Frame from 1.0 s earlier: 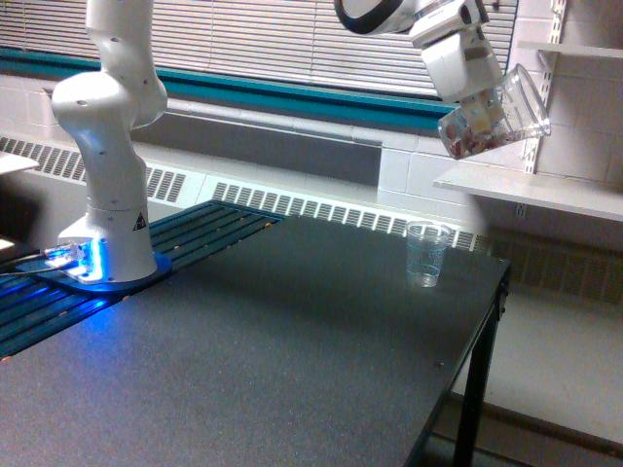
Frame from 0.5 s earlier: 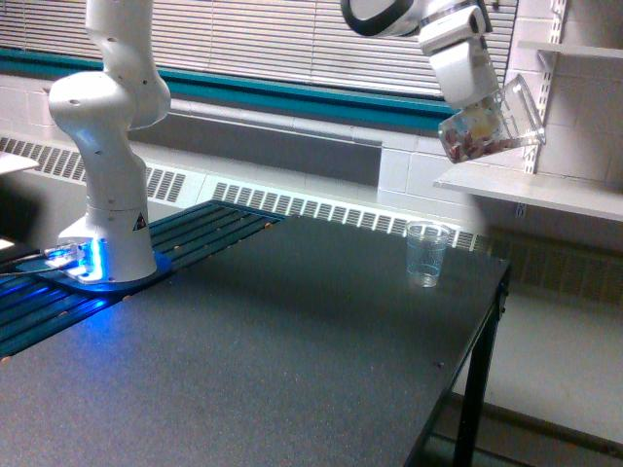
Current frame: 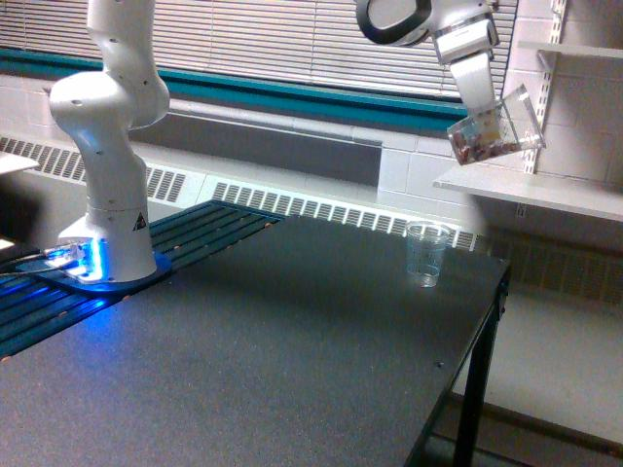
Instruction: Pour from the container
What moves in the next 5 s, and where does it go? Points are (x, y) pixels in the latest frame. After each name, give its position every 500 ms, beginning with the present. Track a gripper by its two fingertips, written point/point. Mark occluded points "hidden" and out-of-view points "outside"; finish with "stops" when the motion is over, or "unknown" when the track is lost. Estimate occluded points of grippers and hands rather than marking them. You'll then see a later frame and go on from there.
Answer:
clear plastic container: (496, 128) (485, 146) (462, 161) (437, 169) (418, 173) (406, 176) (399, 182) (394, 189) stops
small red pieces: (475, 151) (465, 163) (441, 176) (417, 182) (401, 185) (390, 186) (383, 191) (377, 196) stops
gripper: (493, 138)/(493, 137) (483, 154)/(483, 153) (459, 169)/(458, 169) (434, 175)/(433, 174) (412, 179)/(412, 178) (401, 180)/(401, 179) (392, 186)/(392, 184) (386, 193)/(386, 192) stops

